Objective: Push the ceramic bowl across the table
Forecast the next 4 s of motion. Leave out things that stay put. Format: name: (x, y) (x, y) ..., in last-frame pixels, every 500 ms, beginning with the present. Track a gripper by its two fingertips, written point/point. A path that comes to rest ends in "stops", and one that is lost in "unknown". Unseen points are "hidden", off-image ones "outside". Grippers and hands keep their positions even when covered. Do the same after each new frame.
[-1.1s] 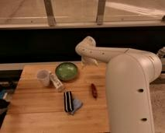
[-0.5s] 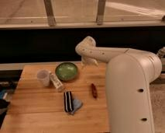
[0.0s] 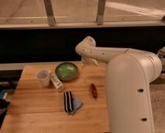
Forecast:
green ceramic bowl: (67, 72) (67, 72) (67, 72) (67, 72) (67, 72) (67, 72) (60, 70) (55, 68) (54, 67)
translucent plastic cup: (44, 77) (44, 77) (44, 77) (44, 77) (44, 77) (44, 77) (39, 79) (38, 79) (38, 79)
small white-labelled bottle: (56, 82) (56, 82) (56, 82) (56, 82) (56, 82) (56, 82) (53, 82) stops
robot's right gripper: (82, 68)/(95, 65) (82, 68)/(95, 65) (81, 68)/(94, 64) (77, 69)/(90, 65) (79, 70)/(92, 68) (79, 73)/(91, 70) (73, 72)/(85, 69) (64, 73)/(76, 69) (63, 70)/(76, 66)

